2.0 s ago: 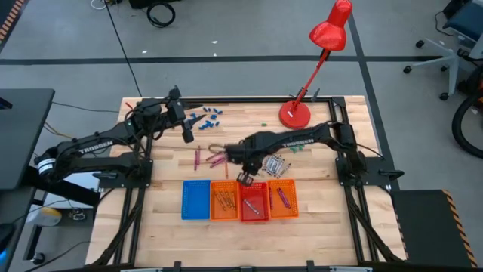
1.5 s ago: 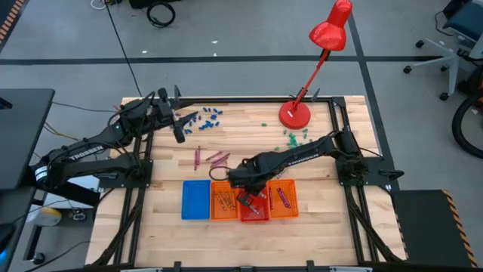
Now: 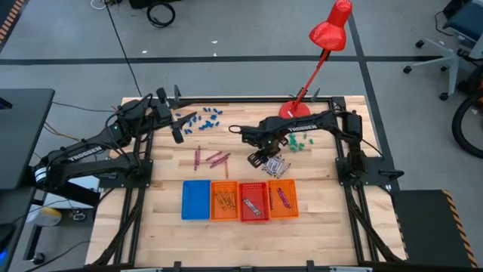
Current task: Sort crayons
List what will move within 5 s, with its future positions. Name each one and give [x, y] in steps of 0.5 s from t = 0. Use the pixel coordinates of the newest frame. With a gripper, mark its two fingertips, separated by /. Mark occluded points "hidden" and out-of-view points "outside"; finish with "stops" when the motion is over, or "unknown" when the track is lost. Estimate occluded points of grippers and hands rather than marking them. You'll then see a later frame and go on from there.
robot's left gripper: [193, 103]/[196, 112] [193, 103]/[196, 112] [193, 103]/[196, 112] [193, 103]/[196, 112] [193, 103]/[196, 112] [193, 103]/[196, 112] [194, 105]/[197, 114] [217, 110]/[220, 118] [221, 116]/[223, 125] stops
robot's right gripper: [264, 163]/[269, 159] [264, 166]/[270, 163] [262, 165]/[267, 161] [263, 160]/[266, 155] [265, 161]/[265, 155] [264, 159]/[265, 157] [261, 157]/[261, 155] [253, 170]/[253, 168] [255, 167]/[255, 165] [259, 162]/[259, 160] [261, 157]/[262, 152]

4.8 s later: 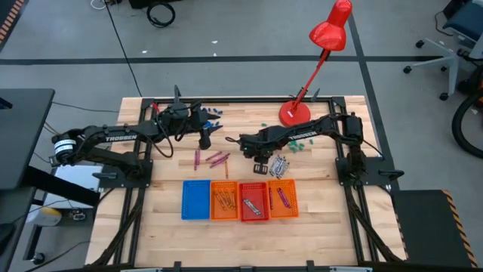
light blue crayon: hidden hidden hidden hidden hidden hidden hidden hidden [225, 151] [216, 166] [206, 185]
robot's left gripper: [221, 118]/[223, 126] [221, 118]/[223, 126] [220, 118]/[222, 127] [220, 120]/[222, 128] [223, 144]/[222, 152] [226, 147]/[225, 155] [230, 146]/[230, 154] [230, 149]/[230, 151] [227, 150]/[227, 152] [211, 166]/[210, 167] [204, 185]/[203, 187]
robot's right gripper: [259, 159]/[259, 155] [262, 151]/[263, 146] [260, 154]/[260, 148] [262, 156]/[262, 153] [255, 154]/[255, 153] [242, 153]/[243, 152] [235, 154]/[236, 152] [233, 153]/[234, 152] [239, 152]/[240, 147] [252, 148]/[253, 143] [249, 144]/[250, 139]

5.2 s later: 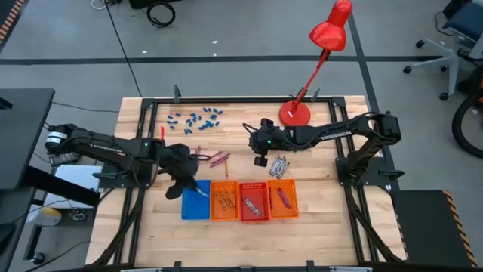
light blue crayon: [274, 164] [274, 164] [274, 164] [274, 164] [274, 164] [274, 164] [268, 162] [253, 158] [239, 154] [233, 154] [232, 154]
robot's left gripper: [197, 189]/[197, 190] [191, 198]/[191, 200] [194, 196]/[193, 203] [208, 169]/[207, 177] [210, 169]/[209, 177] [216, 167]/[215, 175] [223, 160]/[222, 168] [227, 154]/[227, 163] [230, 151]/[230, 160] [232, 150]/[231, 159] [232, 153]/[232, 155]
robot's right gripper: [249, 145]/[250, 140] [249, 145]/[250, 140] [249, 147]/[250, 141] [262, 144]/[264, 139] [265, 149]/[267, 145] [266, 151]/[266, 150] [261, 150]/[262, 149] [249, 154]/[249, 152] [240, 156]/[240, 155] [234, 156]/[234, 155] [234, 156]/[233, 155]

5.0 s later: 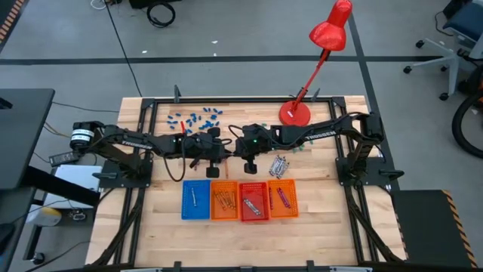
light blue crayon: [232, 154] [222, 158] [199, 188] [198, 195] [202, 196] stops
pink crayon: hidden [214, 156] [214, 156] [214, 156] [214, 156] [214, 156] [214, 156] [215, 155] [213, 154] [207, 160] [202, 180]
robot's left gripper: [232, 153]/[232, 155] [221, 156]/[221, 158] [196, 189]/[195, 190] [198, 194]/[196, 198] [204, 169]/[203, 176] [209, 152]/[211, 158] [215, 150]/[217, 156] [214, 154]/[215, 158] [213, 155]/[214, 156] [213, 158]/[213, 159] [200, 188]/[200, 189]
robot's right gripper: [234, 156]/[233, 155] [242, 154]/[242, 149] stops

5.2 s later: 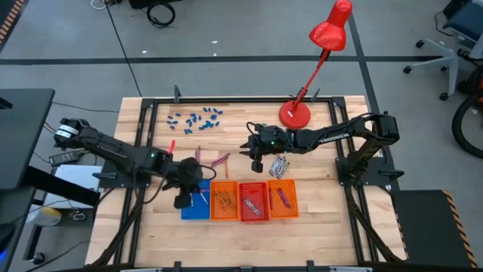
pink crayon: [202, 191] [224, 184] [248, 183] [271, 182] [282, 190] [283, 195] stops
robot's left gripper: [200, 191]/[200, 191] [227, 183]/[227, 184] [255, 168]/[255, 169] [275, 176]/[275, 177] [280, 187]/[279, 188] [280, 187]/[276, 192] [266, 171]/[263, 177] [235, 156]/[234, 163] [209, 151]/[210, 157] [194, 152]/[196, 157] [195, 153]/[198, 158]
robot's right gripper: [240, 153]/[240, 148] [256, 146]/[257, 141] [268, 136]/[271, 132] [273, 126]/[275, 121] [278, 125]/[280, 120] [278, 125]/[281, 120] [277, 135]/[279, 130] [261, 136]/[263, 132] [258, 135]/[260, 130] [258, 136]/[260, 131] [264, 133]/[266, 129]

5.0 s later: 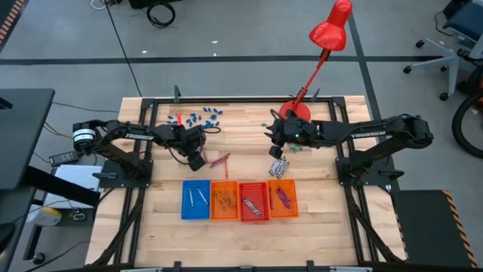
pink crayon: [204, 153] [212, 153] [213, 153] hidden hidden hidden hidden hidden hidden hidden [281, 192]
robot's left gripper: [195, 153]/[198, 158] [197, 156]/[199, 161] [213, 144]/[212, 150] [214, 148]/[211, 153] [215, 147]/[211, 152] [214, 149]/[211, 152] [210, 151]/[210, 152] [218, 145]/[218, 146] [253, 157]/[252, 158] [274, 176]/[273, 176] [279, 187]/[278, 187]
robot's right gripper: [264, 133]/[266, 129] [266, 134]/[269, 129] [265, 133]/[267, 128] [263, 135]/[265, 130] [262, 135]/[264, 130] [261, 137]/[263, 132] [261, 138]/[263, 133] [264, 138]/[266, 133] [275, 131]/[277, 126] stops

